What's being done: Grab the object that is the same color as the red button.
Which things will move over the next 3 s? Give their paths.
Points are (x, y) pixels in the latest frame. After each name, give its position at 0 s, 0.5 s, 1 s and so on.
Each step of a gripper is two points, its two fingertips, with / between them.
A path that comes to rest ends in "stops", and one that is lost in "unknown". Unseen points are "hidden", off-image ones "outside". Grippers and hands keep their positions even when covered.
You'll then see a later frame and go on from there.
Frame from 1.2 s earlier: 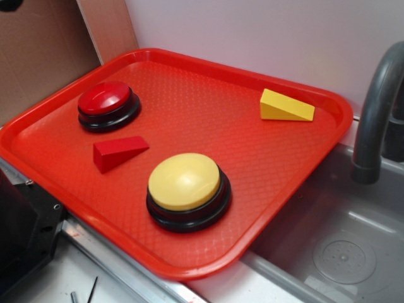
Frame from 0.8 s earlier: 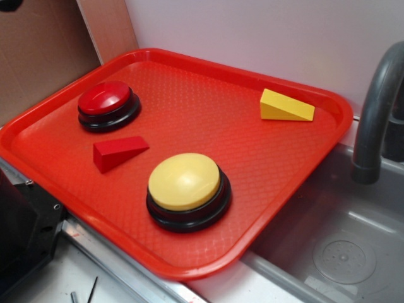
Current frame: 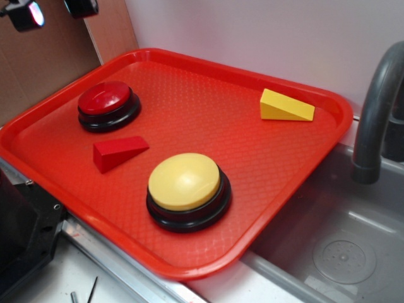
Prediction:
robot's right gripper: (46, 34)/(91, 24) (75, 77)/(116, 74) (77, 83)/(119, 80) (96, 99)/(137, 99) (78, 73)/(121, 70) outside outside

